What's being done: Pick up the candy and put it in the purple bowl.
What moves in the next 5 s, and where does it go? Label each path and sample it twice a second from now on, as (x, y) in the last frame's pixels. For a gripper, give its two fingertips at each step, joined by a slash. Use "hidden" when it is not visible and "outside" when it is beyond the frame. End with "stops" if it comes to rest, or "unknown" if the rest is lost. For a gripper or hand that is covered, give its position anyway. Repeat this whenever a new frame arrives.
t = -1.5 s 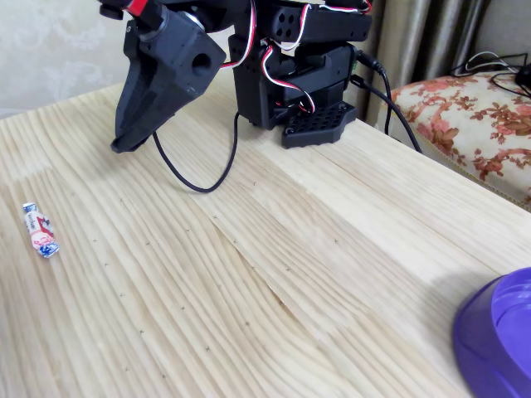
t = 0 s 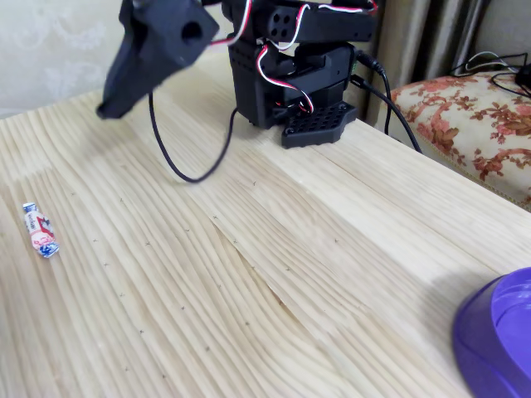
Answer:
black robot gripper: (100, 115)/(102, 108) (70, 134)/(67, 125) (39, 153)/(32, 142) (19, 173)/(7, 162) (44, 195)/(18, 190) (57, 208)/(16, 209) (67, 218)/(11, 226) (64, 224)/(9, 231) (62, 230)/(12, 235) (61, 235)/(24, 235) (58, 235)/(29, 233)

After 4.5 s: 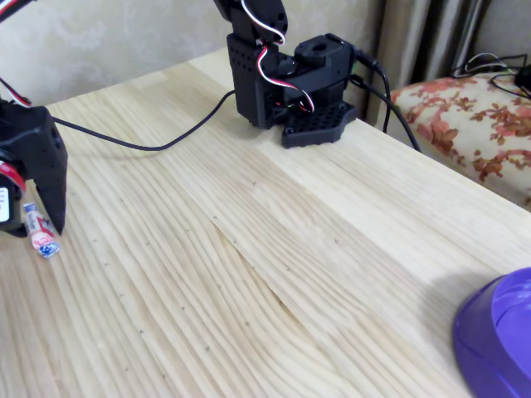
wrapped candy: (41, 230) (42, 232) (37, 220) (10, 155) (83, 66) (201, 42) (351, 126) (500, 210) hidden hidden hidden
black robot gripper: (61, 235)/(24, 235) (58, 235)/(29, 233) (51, 223)/(28, 218) (29, 162)/(5, 155) (100, 75)/(73, 65) (158, 19)/(127, 7) outside outside outside outside outside

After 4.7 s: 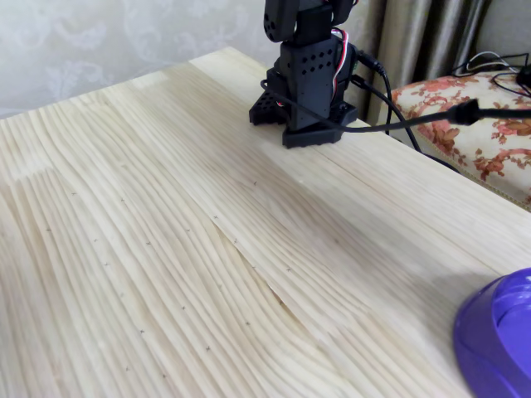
black robot gripper: outside outside outside (481, 193)/(449, 192) (228, 111)/(215, 104) (86, 75)/(85, 66) (108, 108)/(109, 100) (130, 140)/(132, 133) (134, 147)/(137, 140) stops

